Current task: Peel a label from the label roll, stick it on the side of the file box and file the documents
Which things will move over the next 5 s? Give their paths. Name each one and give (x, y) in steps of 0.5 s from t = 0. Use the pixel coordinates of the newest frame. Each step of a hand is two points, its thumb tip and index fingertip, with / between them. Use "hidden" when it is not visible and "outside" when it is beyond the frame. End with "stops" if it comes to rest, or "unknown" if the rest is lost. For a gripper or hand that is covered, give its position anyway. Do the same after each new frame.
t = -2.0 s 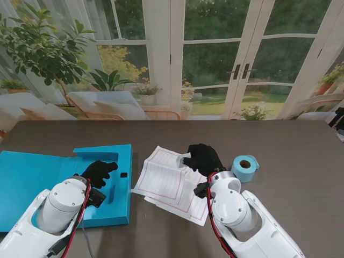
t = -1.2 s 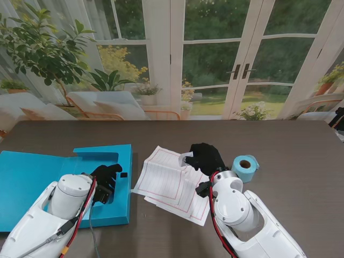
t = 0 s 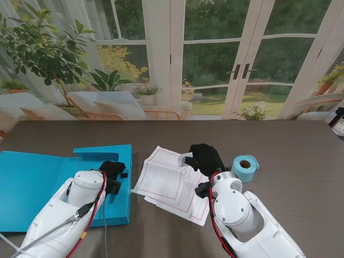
blue file box: (63, 187) (65, 187) (71, 187) (79, 189) (83, 190) stops
small white label: (184, 159) (180, 161) (172, 163) (163, 167) (155, 169) (150, 169) (148, 172) stops
left hand: (120, 173)/(124, 167) (118, 180)/(122, 174) (119, 179)/(121, 174) (122, 179)/(125, 174) (121, 181)/(124, 176) stops
right hand: (185, 160)/(189, 154) (180, 162)/(185, 156) (172, 165)/(176, 158) (163, 169)/(167, 161) (157, 169)/(159, 162) (151, 169)/(153, 162) (149, 172)/(150, 164) (149, 172)/(150, 164) (149, 173)/(151, 164) stops

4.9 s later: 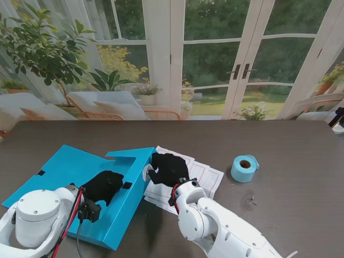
blue file box: (82, 192) (81, 193) (79, 195) (77, 197) (75, 199) (75, 200) (75, 200) (74, 200) stops
small white label: (147, 173) (147, 173) (147, 173) (146, 174) (145, 175) (145, 176) (145, 177) (144, 178) stops
right hand: (148, 172)/(152, 164) (151, 171)/(156, 164) (152, 170)/(157, 163) (152, 169)/(156, 159) (151, 169)/(156, 156) (149, 169)/(154, 155) (147, 170)/(153, 154) (144, 175)/(151, 155) (141, 178)/(150, 155) (139, 179)/(150, 155) (139, 181)/(149, 156)

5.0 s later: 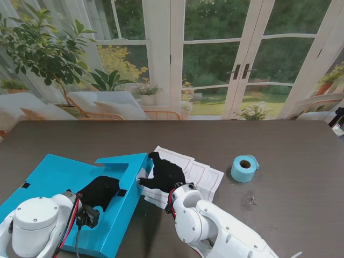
blue file box: (71, 201) (69, 200) (63, 198) (60, 197) (58, 196) stops
small white label: (142, 178) (140, 178) (134, 177) (131, 177) (128, 177) stops
left hand: (116, 188)/(119, 183) (115, 189)/(118, 183) (112, 190)/(115, 185) (109, 189)/(113, 184) (107, 189)/(111, 183) (104, 189)/(109, 182) (102, 185)/(106, 177) (104, 170)/(108, 164) (109, 169)/(114, 157) (114, 169)/(120, 153) (114, 169)/(120, 153)
right hand: (139, 181)/(149, 156) (144, 174)/(155, 151) (153, 170)/(165, 149) (159, 169)/(170, 149) (164, 167)/(175, 149) (168, 166)/(178, 149) (169, 165)/(179, 149) (173, 163)/(181, 148) (181, 163)/(184, 146) (189, 163)/(186, 144) (189, 169)/(183, 149)

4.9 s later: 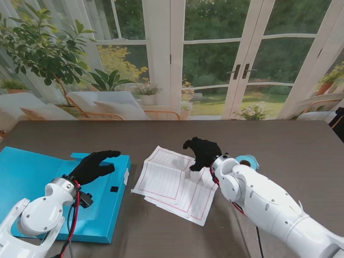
red-lined paper sheet: (177, 185) (177, 185) (177, 185) (177, 185) (177, 186) (175, 186) (172, 187) stops
left hand: (114, 169)/(120, 153) (113, 169)/(120, 154) (115, 170)/(122, 156) (116, 171)/(123, 157) (116, 171)/(123, 158) (117, 171)/(124, 159) (117, 171)/(124, 160) (119, 169)/(126, 160) (118, 169)/(125, 160) (117, 168)/(124, 159) (116, 166)/(123, 156)
right hand: (190, 168)/(184, 148) (186, 174)/(179, 153) (187, 175)/(180, 154) (188, 176)/(181, 155) (185, 176)/(179, 157) (182, 171)/(175, 162) (180, 169)/(174, 163) (179, 168)/(176, 163) (180, 164)/(176, 157) (179, 161)/(176, 154) (177, 157)/(175, 150)

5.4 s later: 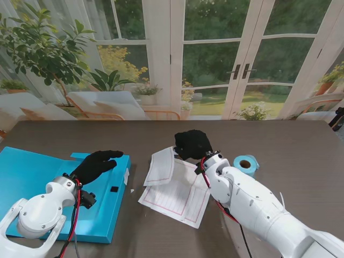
folded red-lined paper sheet: (164, 167) (167, 171) (167, 171) (167, 171) (166, 170) (164, 169) (163, 169) (162, 168) (163, 165) (166, 161) (177, 146)
left hand: (116, 163)/(123, 154) (118, 160)/(126, 150) (119, 162)/(127, 153) (120, 165)/(128, 155) (120, 167)/(128, 158) (120, 169)/(127, 160) (120, 170)/(127, 162) (120, 171)/(127, 163) (122, 169)/(129, 160) (123, 166)/(130, 157) (132, 159)/(138, 148)
right hand: (176, 150)/(176, 145) (178, 149)/(179, 143) (190, 164)/(180, 145) (191, 174)/(182, 151) (189, 176)/(180, 156) (186, 172)/(177, 160) (184, 167)/(177, 158) (181, 161)/(177, 155) (178, 153)/(176, 147) (175, 145)/(175, 138) (181, 134)/(181, 127)

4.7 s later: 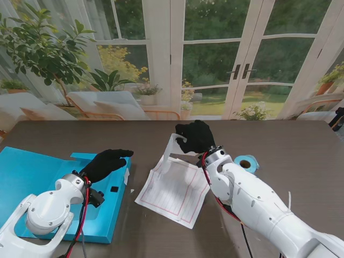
folded red-lined paper sheet: (174, 150) (179, 143) (177, 141) (172, 144) (167, 150) (171, 152) (166, 153) (165, 151) (164, 150) (163, 152) (159, 153)
left hand: (126, 162)/(133, 153) (136, 156)/(141, 145) (142, 150)/(151, 145) (145, 140)/(158, 150) (151, 142)/(160, 150) (153, 148)/(159, 146) (150, 152)/(154, 146) (148, 149)/(150, 143) (146, 147)/(147, 141) (141, 149)/(141, 142) (135, 149)/(134, 142)
right hand: (177, 140)/(177, 133) (183, 131)/(183, 124) (184, 126)/(184, 119) (181, 126)/(181, 118) (178, 129)/(178, 121) (182, 133)/(178, 125) (182, 136)/(178, 127) (183, 140)/(178, 128) (185, 145)/(176, 126) (186, 147)/(172, 119) (186, 144)/(173, 113)

